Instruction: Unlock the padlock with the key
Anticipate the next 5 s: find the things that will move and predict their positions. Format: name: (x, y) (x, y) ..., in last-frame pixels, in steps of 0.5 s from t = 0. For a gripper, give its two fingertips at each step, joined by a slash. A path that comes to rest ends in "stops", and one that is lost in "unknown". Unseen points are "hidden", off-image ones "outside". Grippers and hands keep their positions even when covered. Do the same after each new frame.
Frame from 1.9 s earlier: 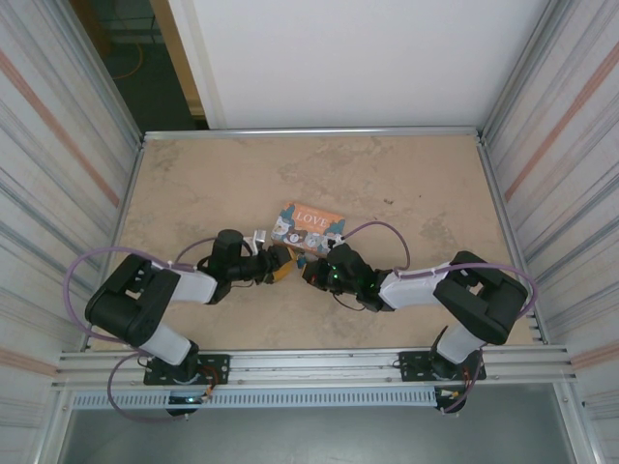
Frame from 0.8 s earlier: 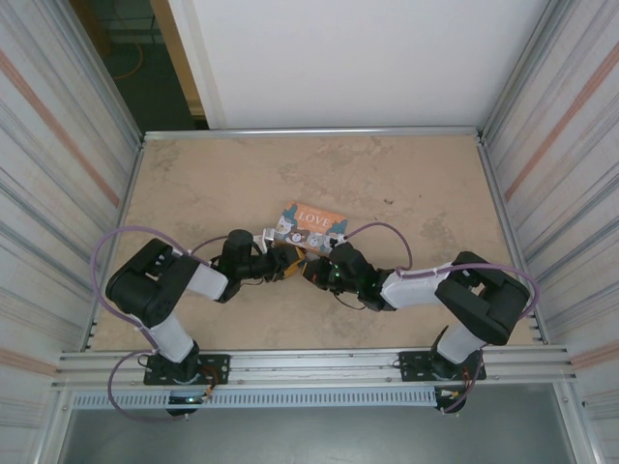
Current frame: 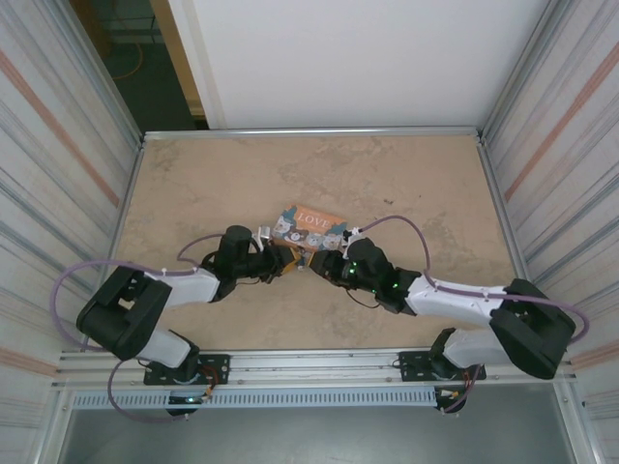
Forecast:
orange LOVE tin box: (309, 233) (306, 241) (306, 247) (306, 248) (306, 248) (306, 248) (306, 248) stops
small blue padlock: (301, 261) (297, 268) (297, 275) (297, 276) (297, 276) (297, 276) (297, 276) stops
small silver key: (301, 268) (296, 274) (297, 281) (297, 283) (297, 283) hidden hidden hidden hidden hidden hidden
robot's left gripper: (298, 260)/(299, 259) (295, 263)/(296, 262) (296, 275)/(297, 274) (296, 276)/(297, 275) (297, 276)/(298, 274) (297, 275)/(298, 274) (298, 275)/(299, 274) (298, 274)/(299, 273) stops
robot's right gripper: (309, 260)/(315, 263) (321, 259)/(334, 255) (332, 268)/(344, 255) (324, 286)/(331, 270) (313, 291)/(317, 279) (302, 288)/(305, 280) (299, 282)/(300, 279) (300, 281)/(302, 278) (304, 281)/(305, 278) (303, 280)/(303, 279) (302, 276)/(302, 276)

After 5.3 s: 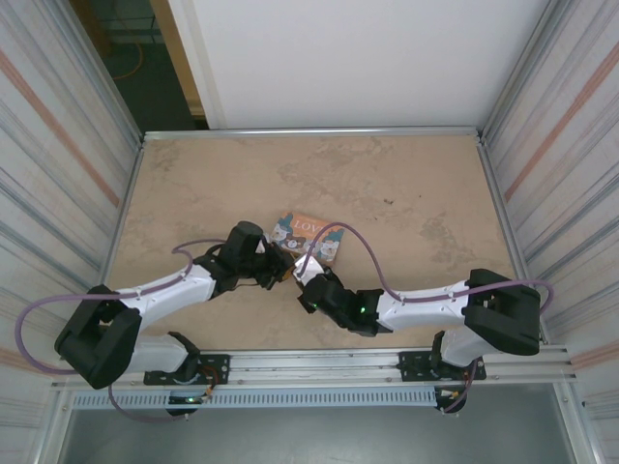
orange LOVE tin box: (307, 241) (307, 238) (312, 236) (318, 233) (325, 232) stops
small blue padlock: (298, 269) (302, 266) (311, 265) (322, 264) (331, 264) stops
robot's left gripper: (298, 268)/(298, 267) (297, 271)/(299, 267) (290, 278)/(298, 268) (270, 270)/(278, 260) (266, 271)/(276, 261) (264, 266)/(273, 257) (270, 256)/(280, 246) (282, 247)/(293, 239) (295, 240)/(306, 233) (297, 244)/(307, 237) (295, 249)/(305, 242)
robot's right gripper: (302, 274)/(302, 274) (301, 275)/(302, 275) (311, 274)/(312, 274) (321, 275)/(321, 275) (331, 273)/(331, 273) (338, 275)/(345, 279) (353, 258)/(368, 266) (343, 256)/(363, 261) (331, 262)/(352, 265) (324, 261)/(343, 264) (321, 259)/(336, 261)

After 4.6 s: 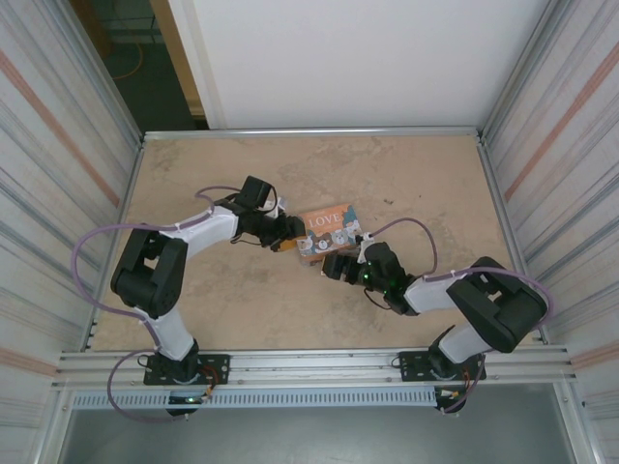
robot's left gripper: (296, 244)/(307, 238) (295, 249)/(305, 242) (295, 248)/(305, 242) (294, 249)/(305, 242) (295, 249)/(304, 243) (295, 249)/(304, 243) (294, 249)/(304, 243) (293, 252)/(302, 247) (291, 256)/(301, 250) stops
robot's right gripper: (324, 261)/(342, 263) (320, 259)/(335, 260) (319, 258)/(331, 259) (321, 259)/(330, 259) (324, 261)/(330, 262) (328, 262)/(330, 263) (331, 262)/(331, 262) (334, 261)/(335, 261) (335, 258)/(335, 258) stops

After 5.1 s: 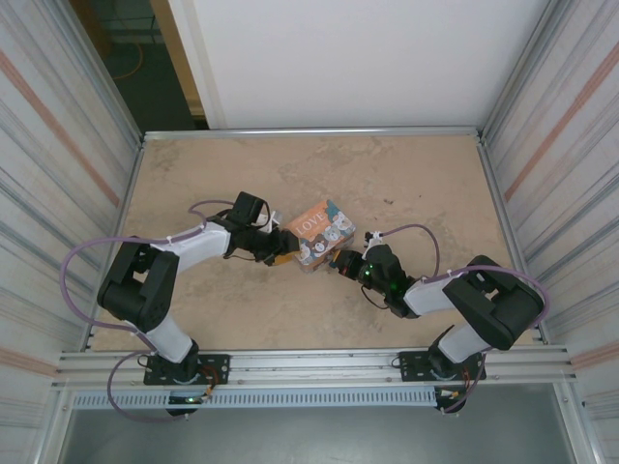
small blue padlock: (333, 263) (333, 260) (334, 256) (334, 253) (337, 252) (345, 253) (353, 260) (354, 277) (349, 295) (342, 303) (339, 307)
small silver key: (330, 271) (331, 267) (333, 263) (333, 261) (335, 260) (342, 261) (350, 269) (352, 287) (348, 304) (342, 312) (340, 316)
robot's left gripper: (291, 258)/(301, 252) (291, 258)/(301, 252) (291, 259)/(301, 253) (291, 259)/(301, 253) (285, 260)/(296, 253) (272, 245)/(286, 240) (255, 232)/(271, 231) (229, 228)/(254, 230) (210, 230)/(241, 241) (219, 244)/(248, 266) (230, 253)/(255, 277)
robot's right gripper: (336, 253)/(337, 254) (337, 253)/(337, 253) (339, 245)/(339, 245) (338, 245)/(339, 245) (341, 241)/(341, 242) (349, 246)/(350, 246) (356, 251)/(356, 251) (354, 270)/(355, 270) (345, 286)/(345, 286) (338, 294)/(338, 294) (335, 298)/(336, 298)

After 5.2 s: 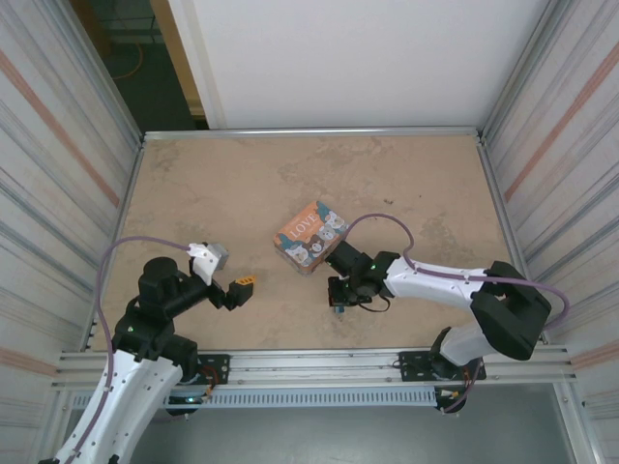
robot's left gripper: (231, 253)/(255, 277) (230, 253)/(255, 277) (228, 253)/(254, 277) (222, 252)/(250, 274) (212, 249)/(243, 270) (200, 246)/(234, 262) (185, 228)/(222, 237) (167, 226)/(205, 226) (169, 229)/(205, 227) (173, 229)/(208, 227) (180, 221)/(213, 220)
robot's right gripper: (334, 299)/(335, 299) (334, 300)/(334, 300) (333, 299)/(337, 299) (334, 291)/(343, 291) (350, 265)/(364, 267) (379, 240)/(404, 247) (416, 224)/(447, 236) (420, 219)/(453, 227) (416, 218)/(447, 225) (407, 219)/(437, 222) (409, 218)/(440, 220)

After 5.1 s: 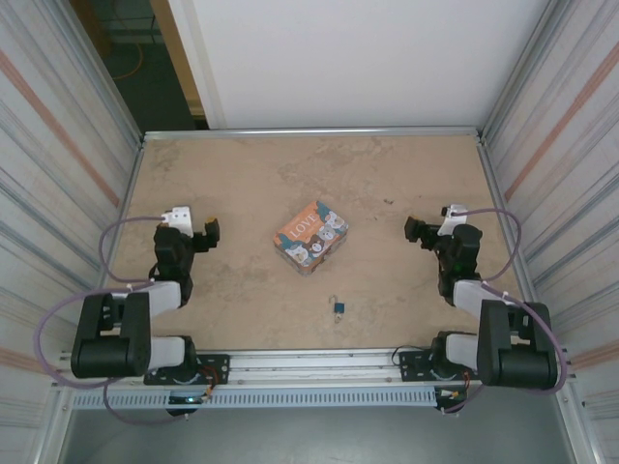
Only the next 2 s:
robot's left gripper: (177, 221)/(211, 219) (183, 217)/(215, 216) (185, 216)/(217, 216) stops

